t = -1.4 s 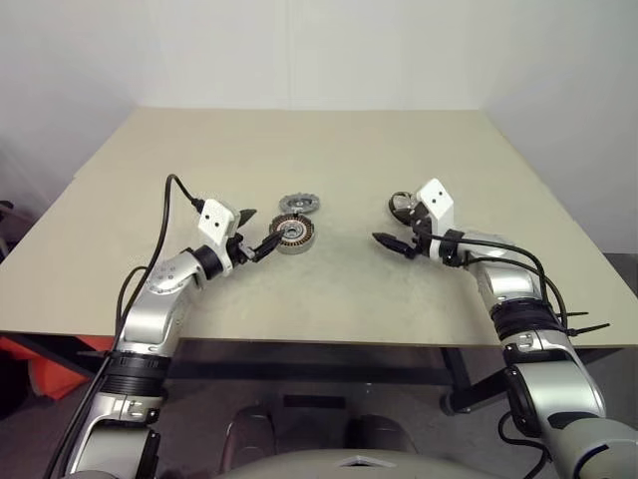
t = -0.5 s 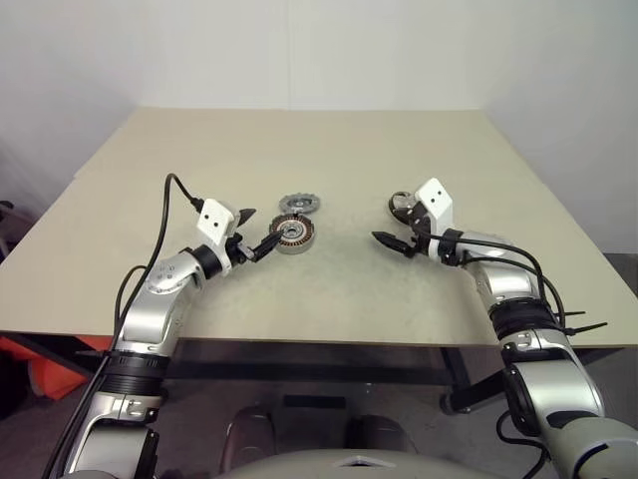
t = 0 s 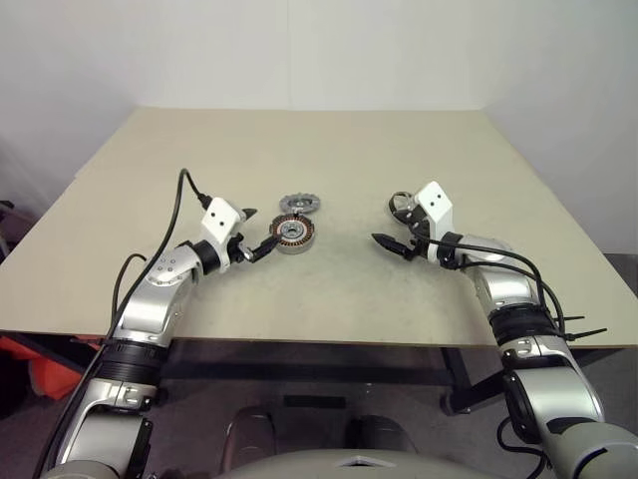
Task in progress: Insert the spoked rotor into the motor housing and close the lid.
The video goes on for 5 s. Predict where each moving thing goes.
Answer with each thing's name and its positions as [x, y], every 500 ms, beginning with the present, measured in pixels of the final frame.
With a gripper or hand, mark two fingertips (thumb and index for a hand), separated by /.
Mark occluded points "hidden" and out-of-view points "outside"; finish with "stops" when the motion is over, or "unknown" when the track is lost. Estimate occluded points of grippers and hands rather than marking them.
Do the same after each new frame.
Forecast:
motor housing with copper coils: [292, 234] [299, 233] [306, 233] [309, 233] [310, 233] [311, 233] [311, 234] [312, 234] [310, 234] [304, 234] [303, 234]
grey motor lid: [299, 204] [307, 203] [315, 203] [318, 203] [318, 203] [319, 203] [319, 203] [320, 203] [313, 203] [301, 197] [299, 204]
spoked rotor: [406, 208] [415, 210] [424, 212] [428, 213] stops
left gripper: [282, 235]/[258, 210] [282, 242]/[269, 213] [282, 249]/[280, 217] [287, 249]/[290, 217] [293, 249]/[298, 217] [299, 249]/[305, 217] [303, 249]/[310, 218] [305, 249]/[312, 220] [304, 249]/[311, 223] [299, 249]/[308, 225] [298, 249]/[307, 226]
right gripper: [371, 235]/[392, 213] [367, 241]/[389, 218] [363, 247]/[386, 224] [359, 251]/[385, 228] [357, 247]/[385, 227] [355, 244]/[385, 225] [355, 241]/[386, 224] [357, 239]/[388, 222] [358, 237]/[390, 222] stops
human hand on the left: outside outside outside outside outside [25, 212]/[43, 212] [25, 217]/[42, 219] [18, 225]/[34, 227] [9, 232]/[23, 234] [18, 232]/[31, 230] [5, 212]/[14, 216]

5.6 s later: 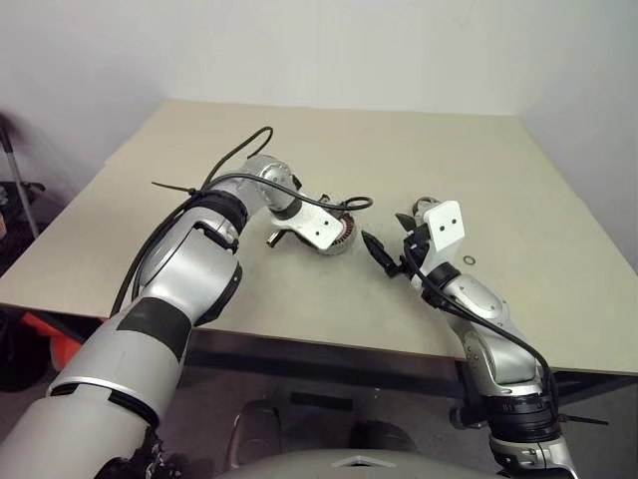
motor housing with copper coils: [333, 234] [345, 246] [356, 249] [371, 262] [369, 261] [367, 261] [365, 261] [361, 259] stops
grey motor lid: [329, 213] [346, 218] [364, 220] [381, 228] [384, 231] [380, 229] [377, 228] [373, 227] stops
spoked rotor: [431, 214] [431, 214] [431, 214] [431, 214] [430, 214] [429, 214] [426, 213] [421, 212] stops
small metal washer: [469, 259] [469, 259] [469, 259] [469, 259] [468, 259] hidden hidden [458, 255] stops
left gripper: [322, 249]/[337, 221] [334, 258]/[350, 231] [344, 261]/[362, 236] [355, 269]/[373, 245] [328, 258]/[345, 233] [339, 197]/[335, 181] [327, 188]/[316, 178] [318, 193]/[304, 185] [320, 216]/[298, 203] [329, 233]/[310, 220] [330, 244]/[313, 228]
right gripper: [361, 230]/[395, 214] [368, 233]/[401, 217] [370, 234]/[405, 218] [371, 234]/[405, 217] [367, 230]/[401, 209] [399, 210]/[431, 203] [425, 223]/[457, 215] [443, 249]/[476, 237] [430, 246]/[462, 234] [431, 250]/[463, 237] [440, 250]/[456, 246]
human hand on the left: outside [39, 291]/[24, 251] [57, 312]/[42, 272] [47, 331]/[34, 289] outside outside outside outside outside outside outside

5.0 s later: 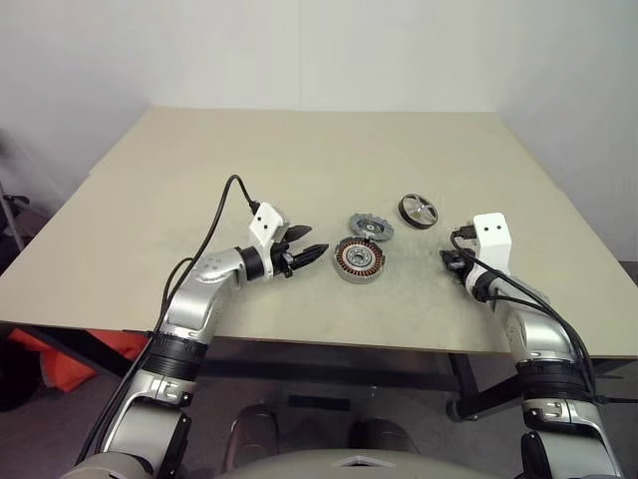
small metal washer: [455, 254] [454, 253] [392, 230] [342, 246] [349, 256] [354, 256] stops
right gripper: [440, 250]/[456, 246] [447, 251]/[455, 249] [390, 231]/[395, 226] [340, 247]/[344, 242] [346, 257]/[350, 252] [350, 255]/[356, 250] [348, 256]/[361, 245] [355, 238]/[361, 235] [353, 251]/[358, 247] [360, 247]/[364, 243] [403, 207]/[409, 203]

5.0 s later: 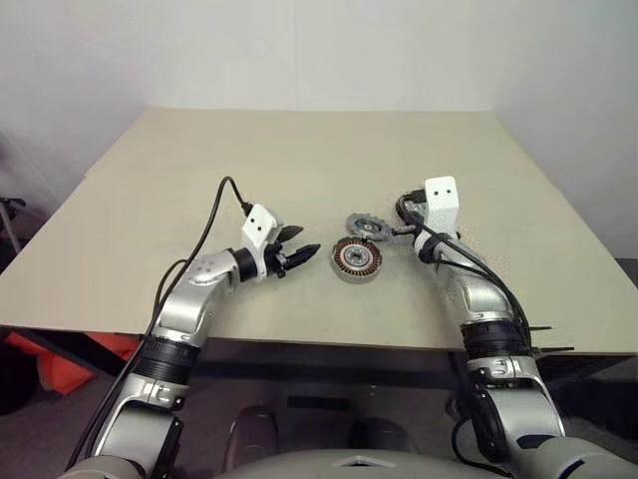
spoked rotor: [416, 211] [409, 209] [398, 204] [277, 230] [282, 231] [282, 231] [285, 231] [287, 231] [285, 232] [289, 231] [290, 229]
left gripper: [321, 244]/[304, 229] [320, 244]/[303, 229] [319, 244]/[302, 228] [318, 244]/[301, 228] [307, 242]/[289, 226] [296, 233]/[277, 221] [274, 229]/[257, 223] [280, 225]/[270, 227] [284, 225]/[277, 231] stops
right gripper: [403, 207]/[409, 203] [395, 206]/[412, 199] [385, 216]/[407, 204] [382, 216]/[405, 204] [403, 202]/[433, 197] [396, 231]/[419, 222] [377, 253]/[397, 235] [374, 255]/[393, 236] [376, 249]/[397, 232] [377, 246]/[398, 230] [377, 244]/[399, 228]
human hand on the right: outside [542, 182]/[548, 193] [388, 190]/[384, 197] [295, 198]/[287, 205] [450, 163]/[443, 169] [602, 204]/[611, 217] [615, 194]/[621, 203] [617, 195]/[623, 204] [617, 195]/[623, 204] [619, 195]/[625, 204] [622, 197]/[628, 206]

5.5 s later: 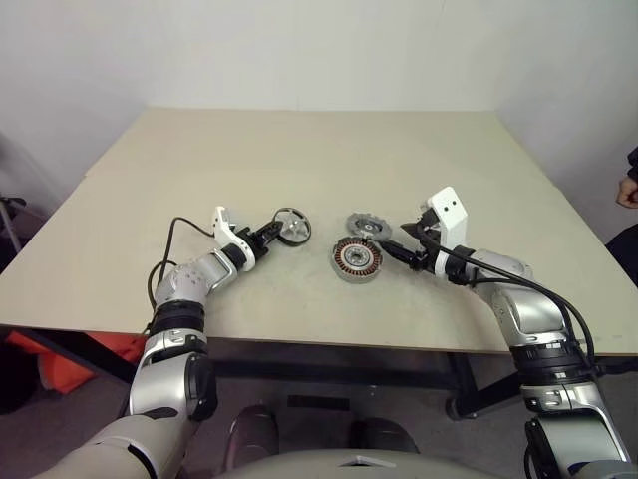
spoked rotor: [291, 227] [316, 207] [356, 232] [364, 243] [369, 254] [368, 254] [367, 254] [358, 254] stops
left gripper: [283, 223]/[278, 229] [303, 204]/[298, 213] [342, 226]/[337, 235] [352, 235]/[346, 244] [358, 243]/[352, 252] [347, 230]/[341, 239] [318, 235]/[313, 237] [309, 237]/[304, 241] [308, 240]/[303, 241] stops
right gripper: [378, 242]/[400, 226] [395, 239]/[419, 226] [400, 272]/[420, 252] [400, 271]/[421, 251] [402, 267]/[424, 247] [401, 261]/[423, 242] [373, 242]/[396, 226] [355, 254]/[377, 238] [356, 249]/[370, 239] [357, 244]/[364, 239] [356, 247]/[361, 243]

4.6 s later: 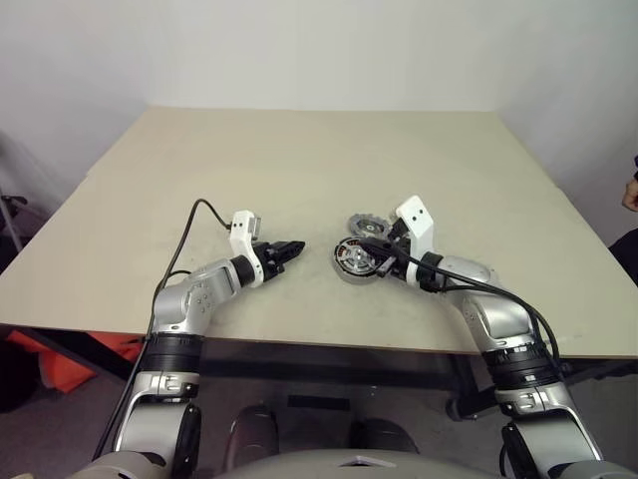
left gripper: [306, 242]/[301, 242] [304, 243]/[300, 243] [305, 245]/[301, 244] [304, 248]/[299, 247] [304, 251]/[299, 250] [305, 254]/[300, 251] [312, 257]/[304, 250] [318, 261]/[308, 249] [325, 260]/[315, 245] stops
right gripper: [357, 243]/[363, 239] [356, 249]/[361, 244] [362, 244]/[367, 241] [356, 247]/[361, 243] [349, 246]/[354, 242] [358, 245]/[362, 240] [374, 251]/[376, 242] [390, 258]/[389, 244] [391, 261]/[389, 245] [384, 264]/[380, 250] [378, 268]/[372, 255]
human hand on the right: [630, 202]/[634, 211] [625, 205]/[631, 215] [626, 206]/[632, 216] [625, 204]/[631, 214] [624, 202]/[630, 211] [621, 200]/[627, 210] [619, 198]/[625, 208] [617, 196]/[623, 205] stops

